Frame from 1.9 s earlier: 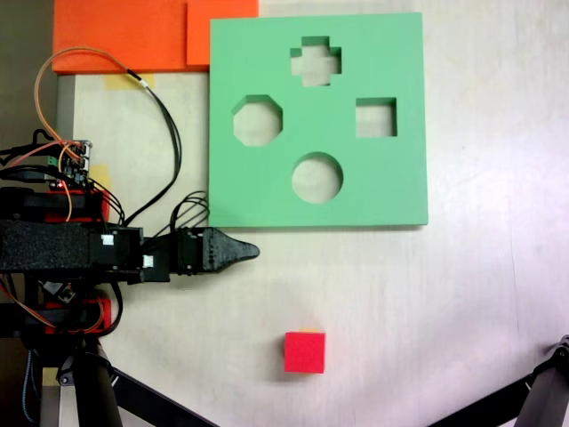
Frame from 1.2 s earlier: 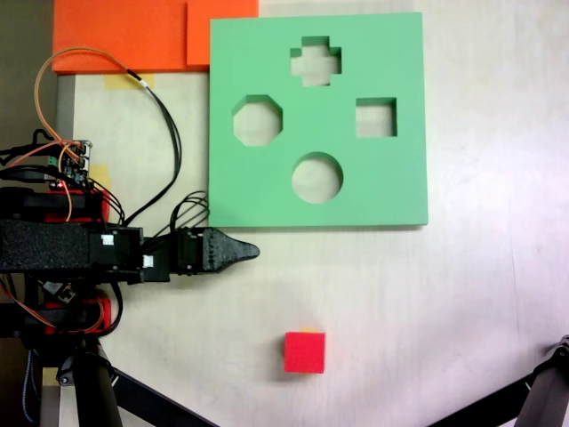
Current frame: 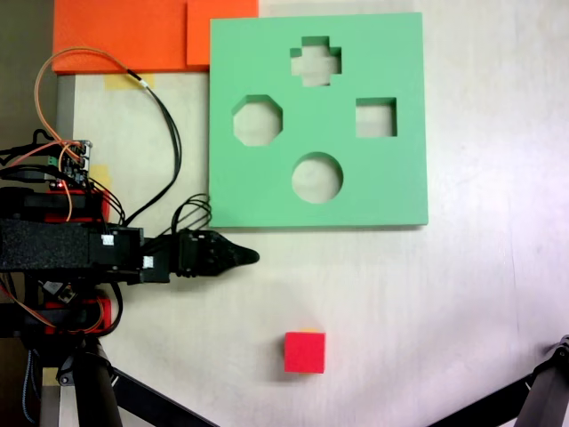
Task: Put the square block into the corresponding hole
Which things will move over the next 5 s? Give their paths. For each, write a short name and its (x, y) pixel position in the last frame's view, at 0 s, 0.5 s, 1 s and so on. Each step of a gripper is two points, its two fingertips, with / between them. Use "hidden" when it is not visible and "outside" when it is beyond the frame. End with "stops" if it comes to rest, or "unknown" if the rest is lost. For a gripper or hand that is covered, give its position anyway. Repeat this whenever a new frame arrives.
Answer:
red square block: (305, 351) (305, 351) (305, 351) (305, 351) (305, 351) (305, 348) (305, 344) (305, 341) (305, 331) (304, 328) (314, 296)
gripper: (256, 255)/(221, 253) (267, 287)/(240, 263) (283, 297)/(259, 263) (298, 325)/(254, 271) (317, 367)/(261, 294) (326, 379)/(273, 308) (322, 377)/(273, 309) (314, 363)/(277, 312) (303, 349)/(275, 312) (298, 344)/(273, 310) (304, 322)/(274, 286)

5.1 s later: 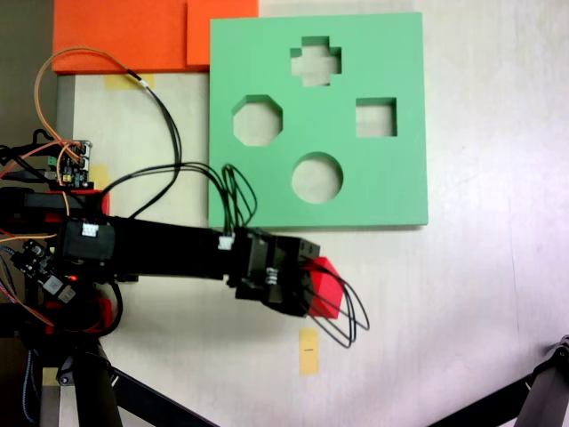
red square block: (317, 287) (349, 140) (345, 129) (357, 120) (362, 110) (371, 103) (374, 103) (372, 105) (372, 107) (374, 110) (376, 112)
gripper: (315, 299)/(283, 265) (357, 163)/(315, 146) (354, 148)/(312, 135) (369, 139)/(328, 124) (374, 126)/(333, 113) (387, 118)/(347, 105) (388, 116)/(348, 104) (385, 119)/(345, 108) (378, 124)/(337, 113) (381, 129)/(342, 117) (385, 133)/(346, 121)

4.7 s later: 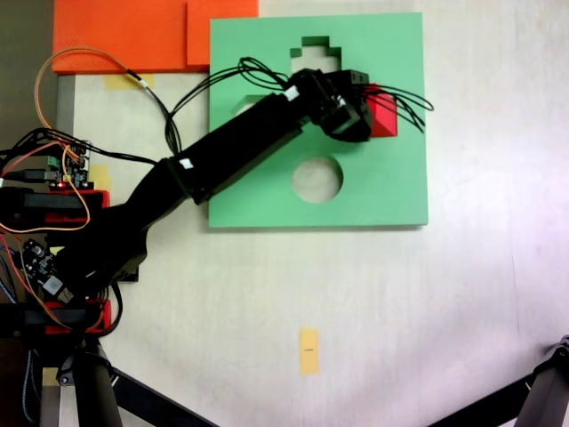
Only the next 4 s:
gripper: (382, 131)/(343, 118) (388, 137)/(349, 124) (420, 138)/(372, 121) (445, 139)/(357, 110) (404, 117)/(300, 107) (353, 308)/(298, 272) (305, 260)/(277, 254) (261, 260)/(228, 257) (256, 263)/(223, 259)

